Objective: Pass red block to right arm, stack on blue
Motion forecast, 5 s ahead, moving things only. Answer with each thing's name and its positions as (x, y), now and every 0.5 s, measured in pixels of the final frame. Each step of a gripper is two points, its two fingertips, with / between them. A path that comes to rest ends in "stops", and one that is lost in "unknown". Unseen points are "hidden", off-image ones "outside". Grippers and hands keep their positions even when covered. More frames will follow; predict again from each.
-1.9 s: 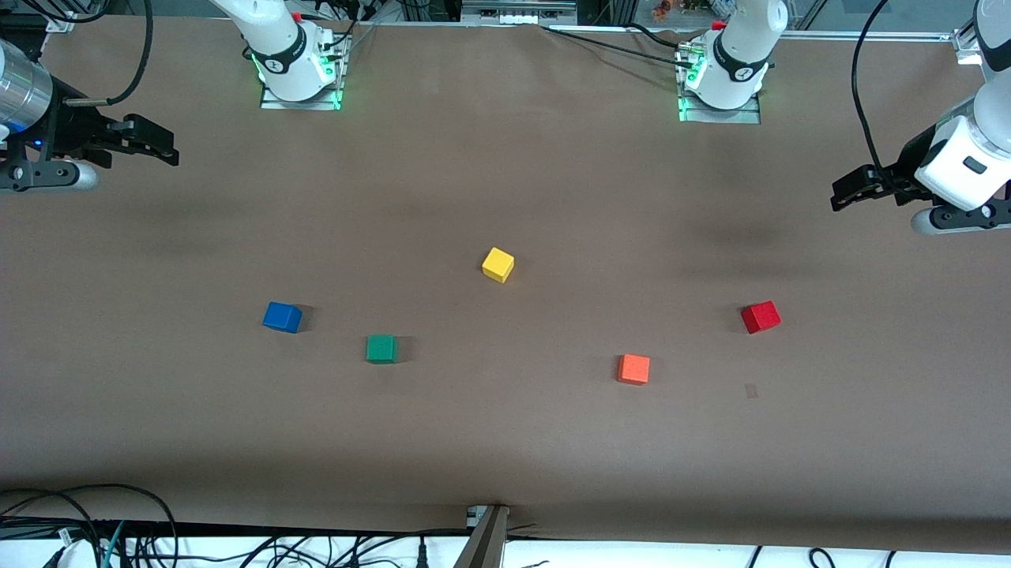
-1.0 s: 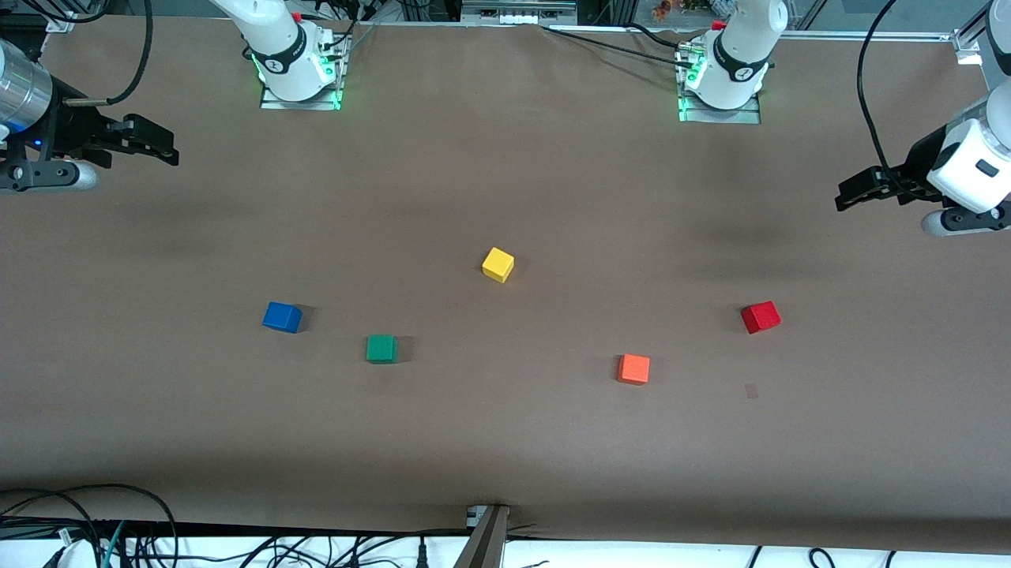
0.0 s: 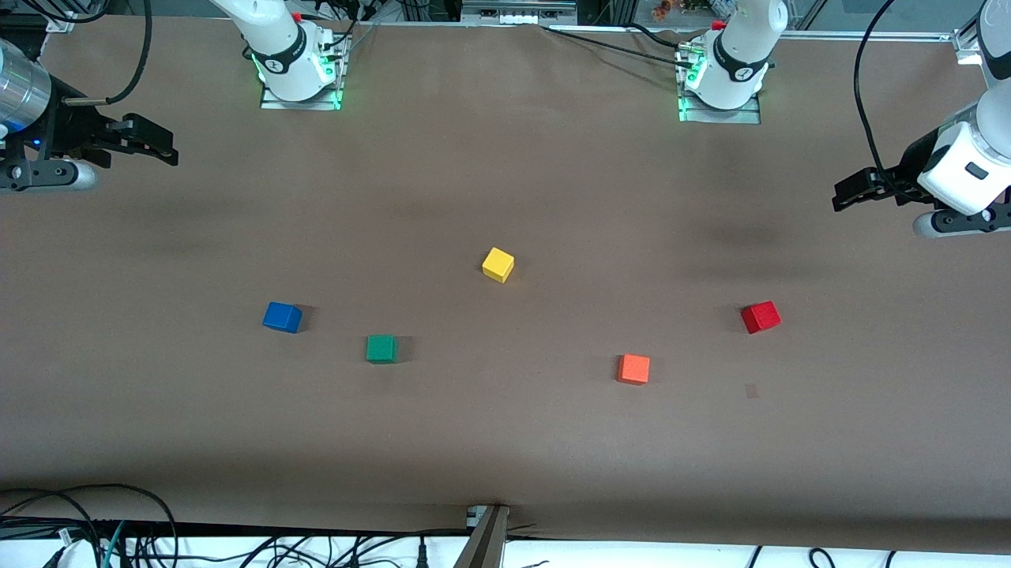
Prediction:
red block: (760, 317) (760, 317) (760, 317) (760, 317) (760, 317) (760, 317) (760, 317) (760, 317) (760, 317) (765, 305) (772, 291)
robot's left gripper: (834, 204)/(891, 200) (838, 205)/(896, 200) (845, 205)/(904, 200) (831, 224)/(885, 219) (795, 266)/(841, 259) (764, 295)/(804, 286) (748, 309)/(787, 301) (745, 316)/(782, 308) (748, 318)/(770, 313) (755, 318)/(779, 317) (776, 294)/(805, 298)

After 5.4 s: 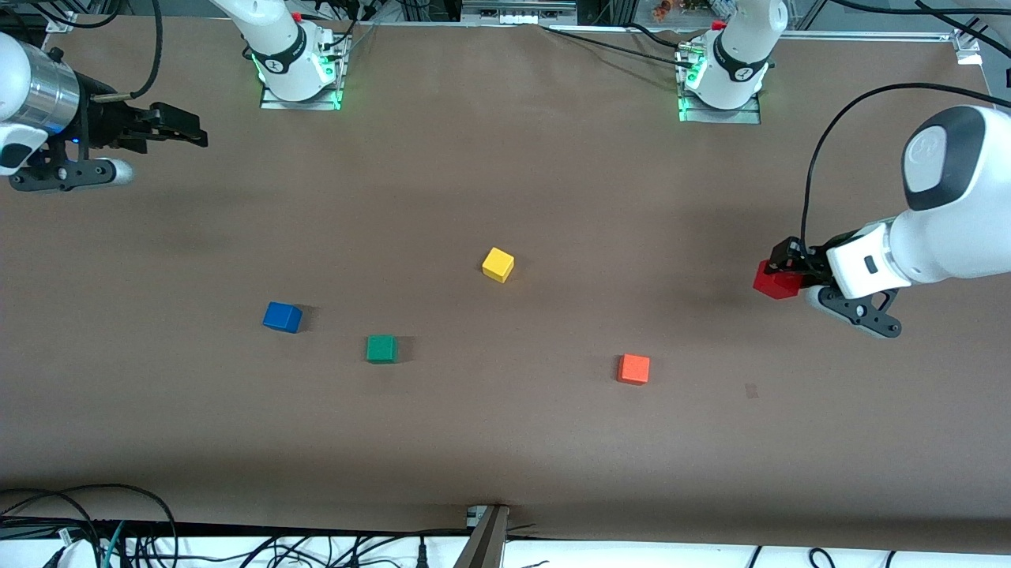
red block: (777, 279) (731, 270) (672, 270) (582, 253) (555, 251) (530, 249) (511, 248) (509, 248) (507, 248) (502, 249) (473, 256)
robot's left gripper: (764, 268)/(790, 281) (725, 255)/(739, 279) (678, 253)/(681, 285) (582, 238)/(579, 272) (539, 230)/(536, 265) (518, 233)/(517, 268) (514, 232)/(513, 267) (512, 231)/(510, 266) (523, 233)/(522, 279) (583, 236)/(585, 297) (715, 207)/(720, 265)
robot's right gripper: (147, 147)/(203, 141) (227, 174)/(266, 162) (338, 229)/(353, 224) (448, 251)/(459, 253) (485, 254)/(489, 255) (503, 245)/(510, 241) (507, 246)/(514, 242) (511, 246)/(516, 242) (511, 247)/(515, 243) (503, 250)/(511, 244) (471, 257)/(488, 246)

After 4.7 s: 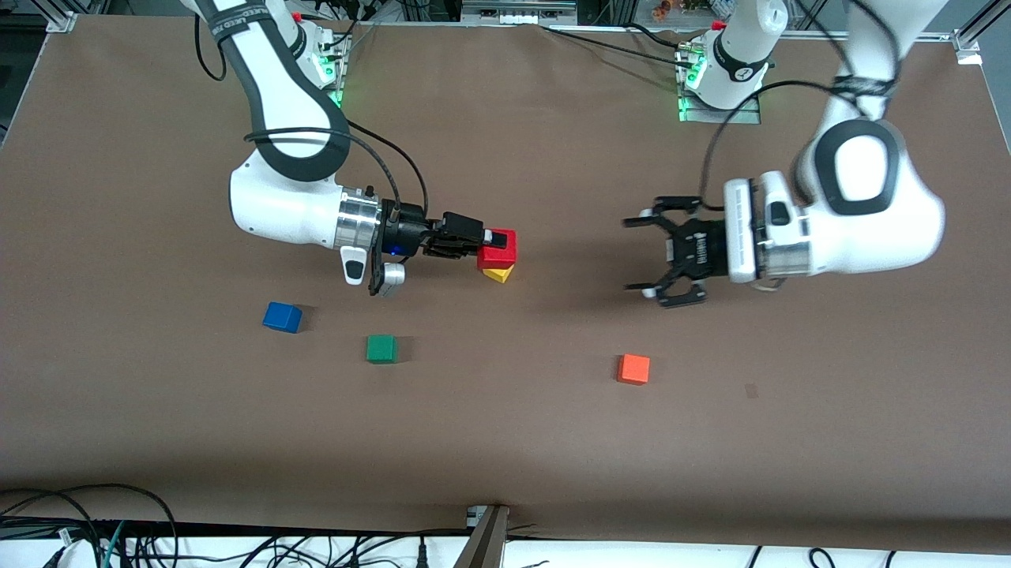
red block: (498, 249) (453, 262) (378, 282) (303, 301) (276, 309) stops
robot's left gripper: (625, 226)/(627, 285) (776, 196)/(789, 253) (869, 193)/(908, 238) (842, 177)/(902, 208) (840, 177)/(912, 190) (868, 186)/(939, 189) (873, 184)/(944, 187) (881, 183)/(951, 185) (862, 188)/(930, 191) (859, 186)/(927, 190) (852, 185)/(920, 190)
robot's right gripper: (493, 251)/(505, 243) (446, 264)/(466, 254) (334, 291)/(359, 283) (262, 302)/(290, 296) (256, 317)/(284, 312) (250, 316)/(278, 313) (253, 315)/(280, 311) (243, 313)/(287, 307) (230, 308)/(278, 302) (176, 278)/(228, 282) (107, 214)/(165, 220)

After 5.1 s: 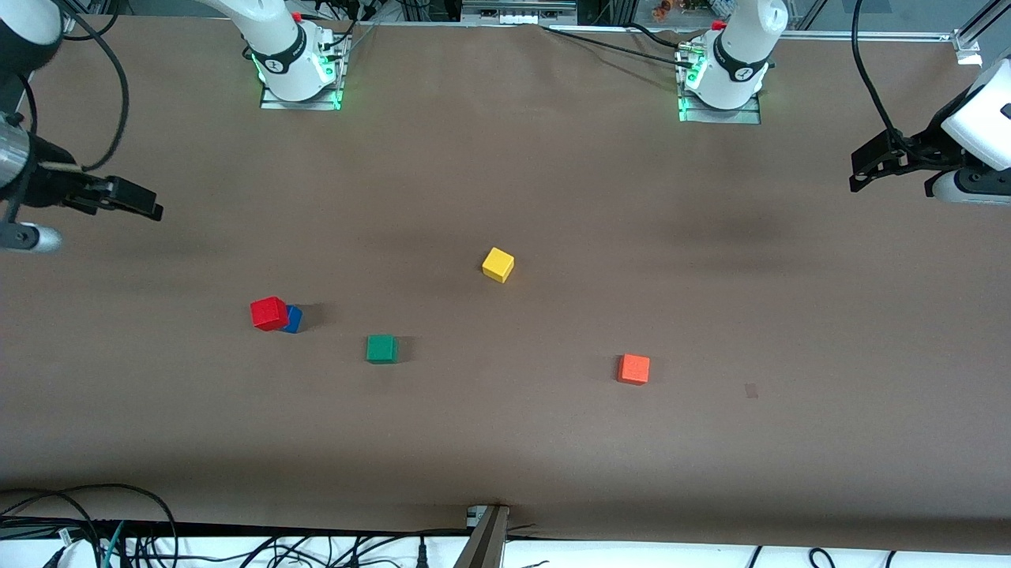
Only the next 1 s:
robot's right gripper: (98, 208)/(157, 214) (78, 199)/(139, 204) (75, 180)/(138, 186)

